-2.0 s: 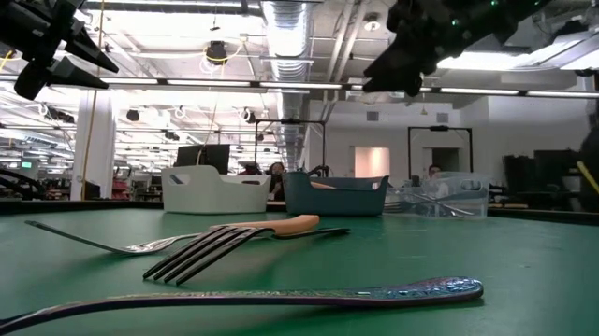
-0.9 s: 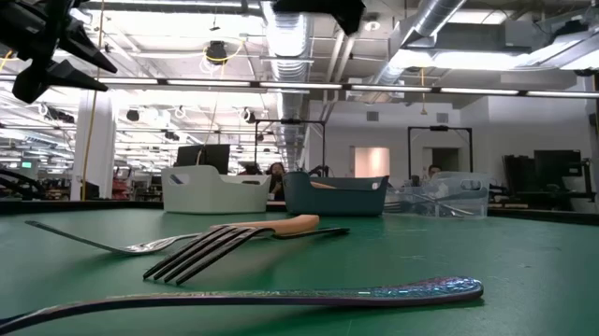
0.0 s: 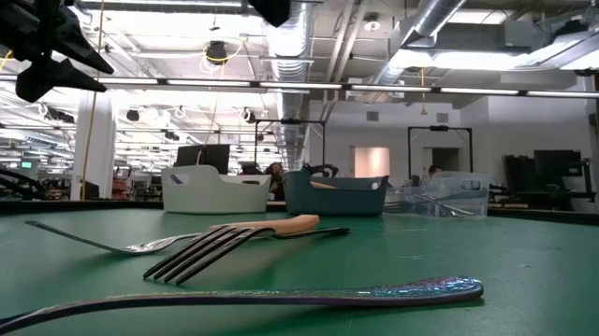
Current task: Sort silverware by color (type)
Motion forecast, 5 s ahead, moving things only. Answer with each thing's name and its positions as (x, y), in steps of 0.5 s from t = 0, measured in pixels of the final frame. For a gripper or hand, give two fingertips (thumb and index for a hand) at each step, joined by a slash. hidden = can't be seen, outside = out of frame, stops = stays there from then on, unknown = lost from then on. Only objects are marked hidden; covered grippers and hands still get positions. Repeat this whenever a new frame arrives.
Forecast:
iridescent fork: (215, 300) (215, 300) (215, 300) (215, 300) (218, 296) (223, 289) (225, 253) (225, 198) (195, 110) (188, 69) (213, 95)
robot's right gripper: outside outside (99, 124)/(151, 151) (141, 225)/(180, 217) (181, 280)/(207, 253) outside/(235, 310) (234, 312)/(235, 311) (182, 170)/(183, 170) (125, 61)/(126, 61) (178, 61)/(178, 61) (220, 116)/(220, 116)

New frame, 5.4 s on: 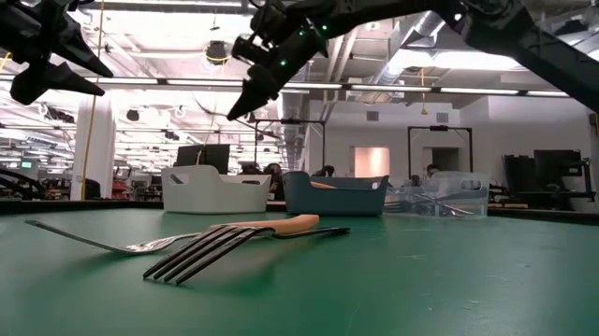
iridescent fork: (235, 119) (218, 112) (229, 129) (233, 119) (227, 135) hidden hidden hidden hidden hidden hidden
human hand: outside outside (290, 82)/(213, 56) (275, 36)/(208, 15) (302, 29)/(222, 2) (334, 128)/(226, 110) (343, 182)/(230, 168) (322, 229)/(205, 216) (306, 169)/(193, 155) outside outside
robot's right gripper: (228, 116)/(228, 116) (211, 103)/(211, 103) (223, 124)/(223, 124) (232, 115)/(232, 115) (222, 131)/(222, 131) (228, 162)/(228, 162) (226, 172)/(226, 172) (220, 181)/(220, 181) (220, 181)/(220, 181) (226, 122)/(226, 122) (260, 21)/(260, 21)

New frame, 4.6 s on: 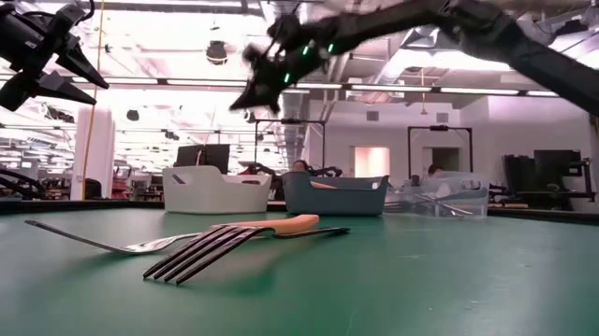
wooden-handled fork: (180, 236) (180, 236) (180, 236) (180, 236) (180, 236) (180, 236) (180, 236) (180, 236) (183, 235) (193, 232) (202, 228)
robot's right gripper: (229, 109)/(229, 108) (263, 9)/(263, 9) outside outside/(201, 3) (240, 140)/(220, 143) (241, 151)/(217, 152) (232, 170)/(206, 168) (254, 206)/(226, 203) (264, 241)/(236, 235) (250, 238)/(243, 234) (255, 231)/(252, 230)

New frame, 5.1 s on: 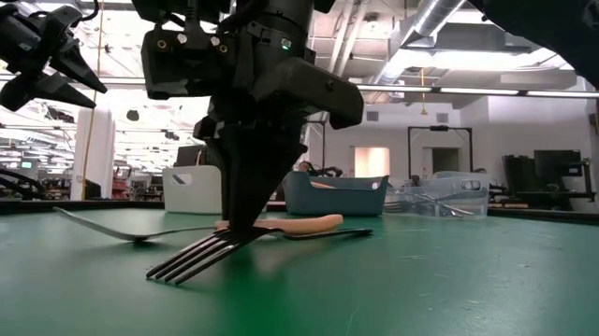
wooden-handled fork: (204, 228) (220, 164) (237, 100) (266, 64) (305, 45) (349, 29) (394, 38) (357, 102) (330, 118) (331, 139) (336, 153)
robot's left gripper: (97, 106)/(107, 94) (97, 106)/(107, 94) (97, 106)/(107, 94) (97, 105)/(107, 93) (125, 64)/(130, 46) (133, 36)/(137, 17) (133, 31)/(137, 12) (135, 39)/(140, 21) (173, 57)/(181, 45) (168, 51)/(175, 44) (168, 69)/(174, 60)
robot's right gripper: (254, 229)/(251, 228) (239, 154)/(238, 154) (236, 89)/(236, 90) (259, 71)/(260, 71) (278, 29)/(278, 31) (342, 31)/(342, 33) (392, 27)/(392, 29) (343, 101)/(343, 102) (322, 109)/(322, 110) (317, 137)/(317, 137) (326, 143)/(326, 144)

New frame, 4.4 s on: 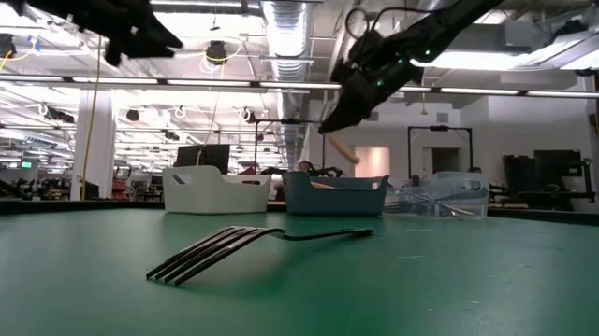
wooden-handled fork: (330, 136) (335, 150) (340, 164) (339, 180) (339, 187) stops
robot's left gripper: (175, 56)/(182, 48) (168, 67)/(174, 58) (166, 73)/(171, 63) (165, 75)/(171, 65) (163, 76)/(170, 67) (162, 76)/(169, 67) (162, 76)/(169, 67) (162, 76)/(169, 67) (162, 76)/(169, 67) (164, 76)/(170, 66) (172, 80)/(175, 67)
robot's right gripper: (319, 130)/(319, 131) (323, 139)/(322, 140) (330, 162)/(329, 162) (333, 183)/(332, 183) (338, 193)/(337, 192) (340, 194)/(339, 193) (341, 194)/(339, 193) (343, 196)/(341, 193) (339, 185)/(335, 181) (323, 126)/(319, 125) (297, 50)/(288, 54)

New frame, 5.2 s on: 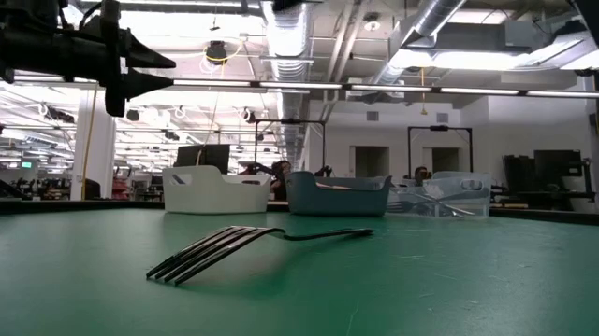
black fork: (254, 243) (254, 243) (254, 243) (254, 242) (255, 238) (263, 234) (281, 194) (291, 63) (332, 63) (378, 83) (413, 116)
robot's left gripper: (174, 82)/(176, 67) (172, 88)/(175, 73) (171, 96)/(175, 81) (171, 96)/(175, 82) (170, 98)/(174, 85) (170, 98)/(174, 85) (170, 98)/(174, 84) (171, 97)/(175, 83) (170, 99)/(174, 84) (169, 99)/(173, 84) (164, 102)/(171, 89)
robot's right gripper: (293, 2)/(278, 12) outside (303, 71)/(255, 70) (328, 203)/(270, 197) (302, 226)/(264, 222) (316, 256)/(290, 252) (296, 236)/(294, 236) (249, 59)/(249, 59) (318, 15)/(318, 15) (385, 31)/(385, 31) (396, 115)/(397, 115)

